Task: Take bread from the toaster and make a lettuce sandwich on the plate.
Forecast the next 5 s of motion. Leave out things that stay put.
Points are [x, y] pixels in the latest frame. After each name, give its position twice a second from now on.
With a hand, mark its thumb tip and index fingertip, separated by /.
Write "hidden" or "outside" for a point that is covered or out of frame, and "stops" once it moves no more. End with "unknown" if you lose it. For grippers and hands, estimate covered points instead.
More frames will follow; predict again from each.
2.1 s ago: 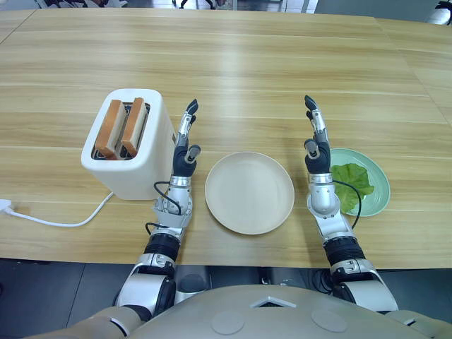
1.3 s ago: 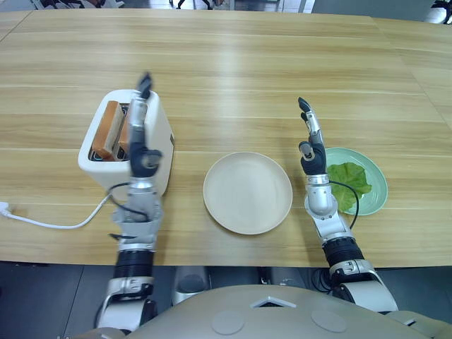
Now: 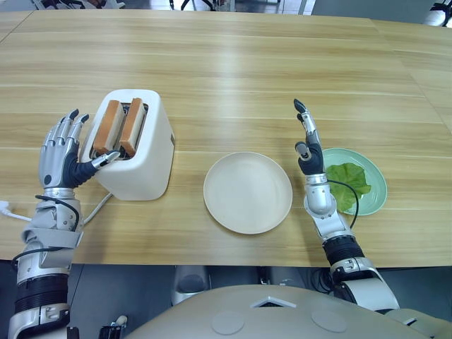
slice of bread: [113, 133] [110, 130] [107, 128] [85, 107] [52, 62] [137, 90] [245, 171] [249, 191] [251, 190] [247, 186] [243, 184]
beige plate: [249, 193] [249, 193] [249, 193] [249, 193] [249, 193] [249, 193] [249, 193] [247, 193] [244, 191] [241, 189] [238, 187]
left robot hand: [118, 153]/[88, 115] [115, 144]/[96, 126] [105, 137]/[92, 124] [73, 105]/[56, 93] [21, 66]/[16, 57] [98, 90]/[94, 80] [229, 158]/[225, 144] [239, 178]/[238, 164] [236, 178]/[236, 156] [223, 172]/[222, 142] [212, 167]/[210, 132]
right robot hand: [299, 145]/[299, 116] [297, 145]/[297, 116] [297, 145]/[297, 117] [297, 145]/[298, 117] [297, 145]/[298, 117] [311, 141]/[316, 111] [343, 134]/[356, 98] [373, 135]/[398, 92] [386, 145]/[415, 104] [362, 164]/[384, 130] [345, 179]/[360, 153]

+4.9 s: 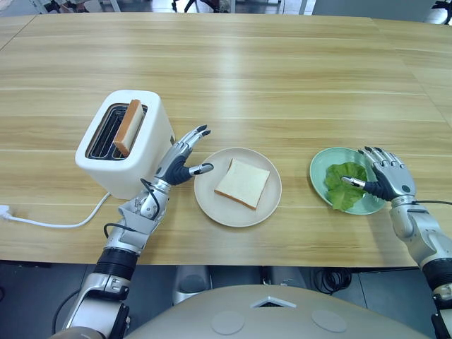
right robot hand: [343, 179]/[359, 151] [355, 179]/[363, 163] [359, 178]/[363, 165] [355, 169]/[367, 148] [339, 186]/[350, 159] [333, 189]/[343, 163] [347, 185]/[351, 172] [353, 186]/[352, 177] [342, 186]/[350, 160] [338, 192]/[347, 166] [338, 194]/[347, 168]

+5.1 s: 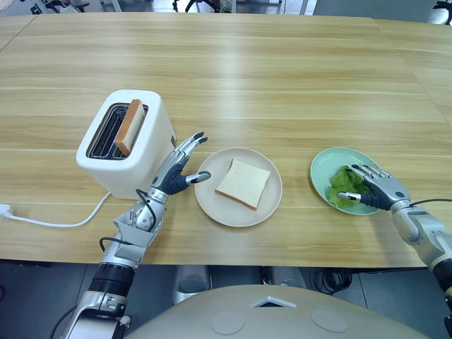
green lettuce leaf: [348, 186] [349, 187] [322, 180] [287, 171] [254, 168] [247, 178] [247, 178] [241, 176] stops
left robot hand: [210, 174]/[207, 138] [210, 174]/[207, 138] [210, 172]/[207, 135] [210, 169]/[207, 131] [211, 165]/[207, 127] [214, 165]/[210, 127] [203, 162]/[195, 113] [184, 156]/[169, 88] [140, 150]/[101, 94] [145, 142]/[114, 105] [132, 136]/[113, 120]
right robot hand: [338, 194]/[347, 169] [352, 189]/[353, 178] [328, 180]/[326, 171] [295, 171]/[291, 161] [262, 167]/[258, 155] [255, 179]/[247, 169] [253, 186]/[244, 164] [249, 190]/[235, 149] [266, 166]/[262, 117] [263, 167]/[261, 120] [260, 169]/[258, 124]

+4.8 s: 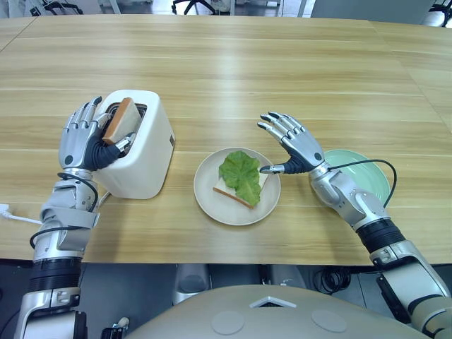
slice of bread: [125, 126] [134, 130] [171, 133] [207, 136] [237, 143] [240, 167] [239, 174] [253, 179] [255, 174] [250, 174] [244, 175]
left robot hand: [134, 135]/[110, 116] [135, 137]/[123, 123] [166, 135]/[156, 121] [197, 133]/[188, 119] [223, 135]/[216, 122] [232, 152]/[228, 142] [238, 153]/[237, 145] [252, 157]/[252, 150] [255, 154]/[253, 147] [249, 154]/[247, 147] [244, 155]/[242, 149]
right robot hand: [260, 170]/[258, 124] [261, 168]/[261, 122] [273, 162]/[276, 116] [285, 157]/[292, 109] [292, 158]/[300, 110] [284, 184]/[277, 139] [278, 208]/[261, 169] [271, 226]/[245, 180] [266, 230]/[239, 187] [270, 224]/[247, 184] [264, 221]/[244, 185]

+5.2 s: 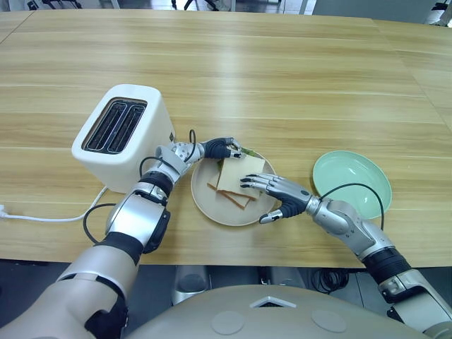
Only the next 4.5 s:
slice of bread: [237, 184] [233, 184] [235, 184] [233, 184] [234, 182] [236, 167] [235, 140] [233, 129] stops
slice of bread: [241, 176] [237, 175] [238, 176] [236, 176] [236, 175] [238, 160] [237, 133] [235, 121] stops
green lettuce leaf: [240, 172] [239, 172] [239, 172] [238, 172] [238, 171] [240, 157] [238, 130] [236, 118] stops
beige plate: [234, 186] [231, 186] [232, 186] [231, 186] [232, 185] [234, 168] [233, 140] [231, 128] stops
left robot hand: [242, 155]/[240, 149] [238, 134]/[233, 109] [230, 176]/[242, 131] [213, 212]/[219, 198] [199, 228]/[203, 223] [205, 206]/[208, 201] [216, 177]/[219, 172] [222, 154]/[219, 149] [212, 142]/[205, 126] [186, 138]/[188, 106]
right robot hand: [260, 220]/[241, 186] [258, 225]/[237, 190] [278, 204]/[254, 155] [285, 223]/[274, 208] [280, 235]/[274, 229] [264, 208]/[259, 202] [257, 169]/[256, 163] [264, 151]/[263, 145] [286, 139]/[284, 122] [306, 138]/[299, 103]

